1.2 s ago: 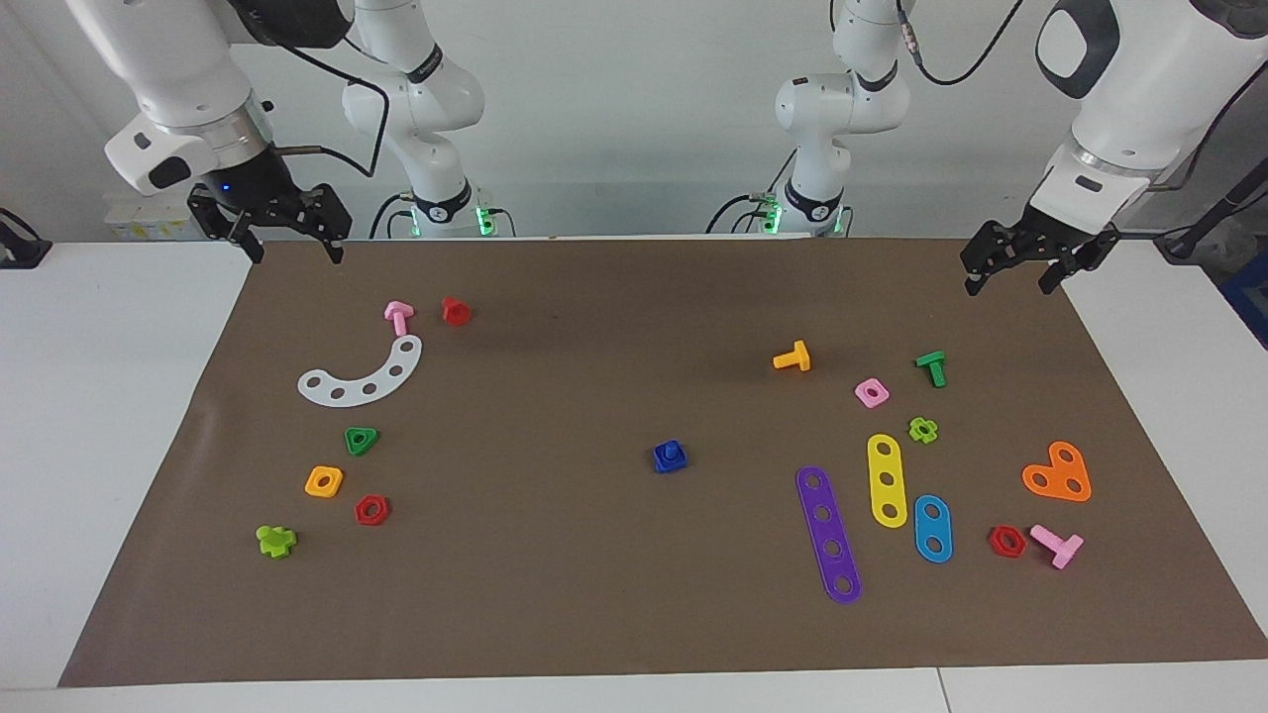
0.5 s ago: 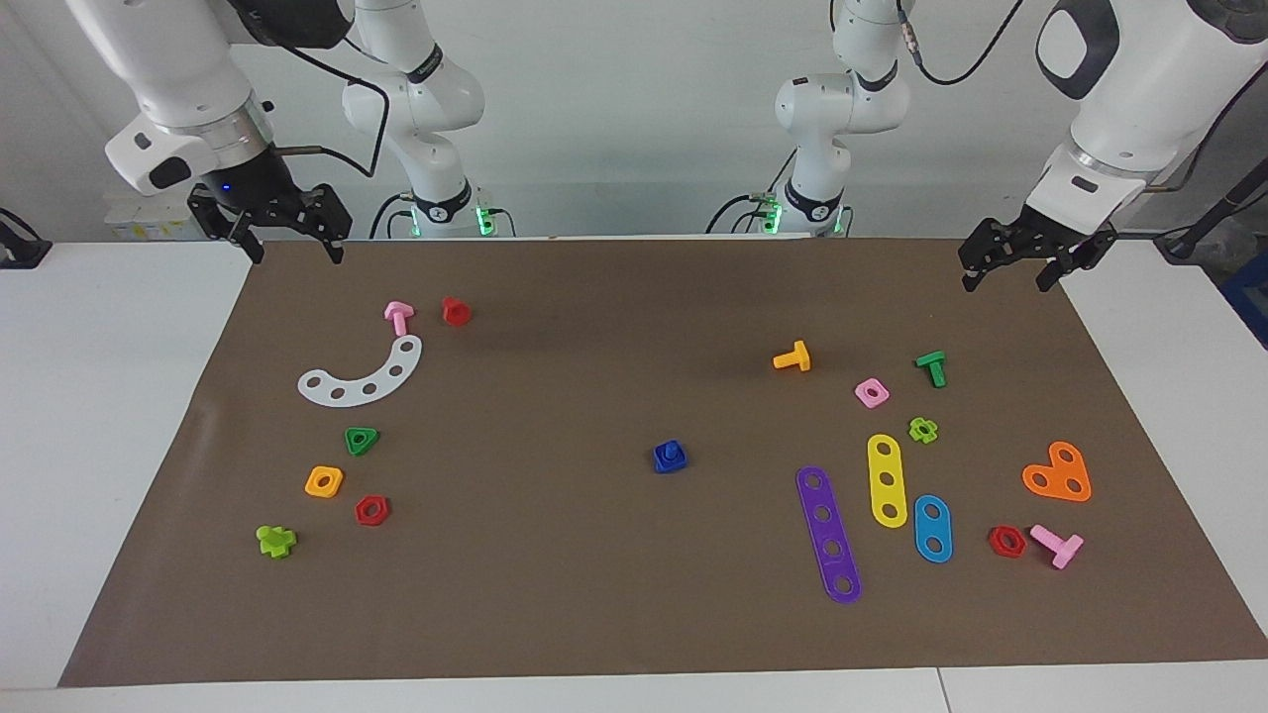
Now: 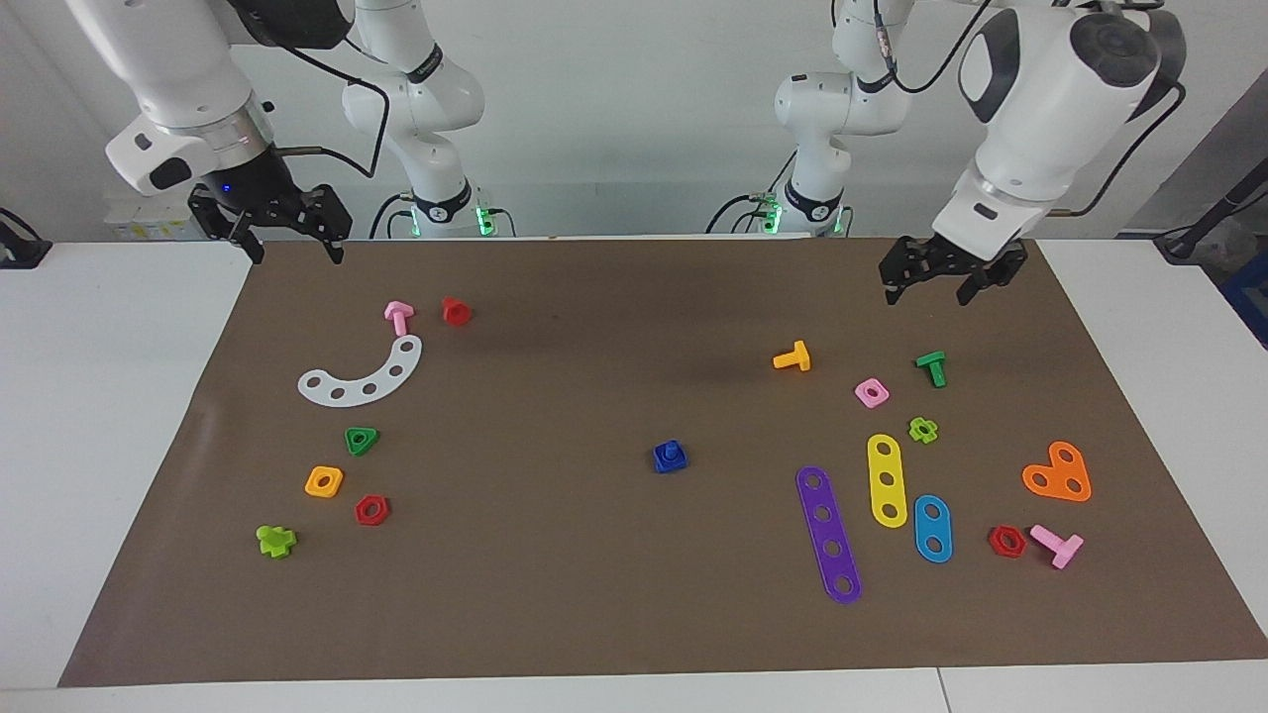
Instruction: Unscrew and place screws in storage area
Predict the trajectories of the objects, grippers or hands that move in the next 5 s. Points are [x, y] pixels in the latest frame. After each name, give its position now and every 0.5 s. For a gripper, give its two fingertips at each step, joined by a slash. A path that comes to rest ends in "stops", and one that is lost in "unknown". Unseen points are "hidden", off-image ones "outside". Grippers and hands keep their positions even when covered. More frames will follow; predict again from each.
blue square nut: [670, 456] [670, 456] [670, 456] [670, 456] [670, 456] [670, 456] [670, 451] [708, 445] [759, 440] [794, 434] [820, 430]
robot's left gripper: [883, 303]/[949, 302] [766, 375]/[824, 365] [675, 432]/[724, 417] [655, 463]/[695, 450] [655, 466]/[689, 457] [660, 466]/[685, 458] [663, 458]/[688, 450] [699, 456]/[724, 444] [814, 434]/[841, 428] [822, 433]/[847, 431] [815, 421]/[868, 417]
robot's right gripper: [260, 256]/[334, 257] [260, 256]/[334, 257] [260, 256]/[334, 257] [260, 256]/[334, 257] [261, 257]/[335, 257] [261, 256]/[335, 257] [260, 256]/[334, 257] [271, 262]/[345, 261] [423, 330]/[492, 332] [602, 422]/[663, 424] [644, 456]/[702, 455]

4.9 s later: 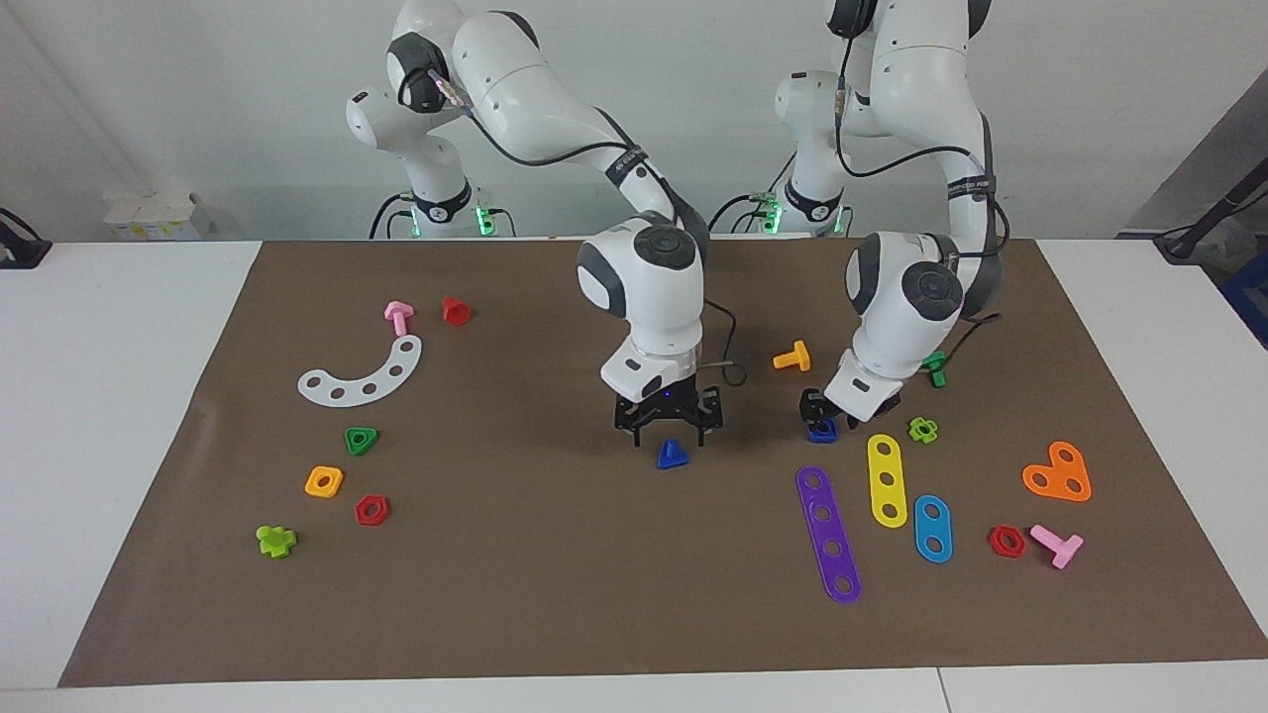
blue triangular-head screw: [672, 458] [672, 458] [672, 458] [671, 458] [619, 454] [465, 443] [414, 439] stops
robot's left gripper: [812, 424]/[859, 421] [886, 396]/[942, 394] [968, 351]/[1029, 348] [989, 316]/[1054, 314] [997, 299]/[1066, 297] [1001, 295]/[1071, 292] [1002, 300]/[1073, 298] [1008, 302]/[1079, 300] [990, 305]/[1060, 306] [979, 300]/[1047, 303] [982, 301]/[1050, 304]
robot's right gripper: [644, 454]/[702, 453] [651, 458]/[699, 455] [660, 463]/[687, 461] [667, 464]/[678, 463] [623, 473]/[635, 473] [443, 445]/[455, 445] [393, 444]/[404, 443] [397, 441]/[408, 441] [379, 441]/[418, 439] [299, 372]/[367, 374] [249, 245]/[321, 248]

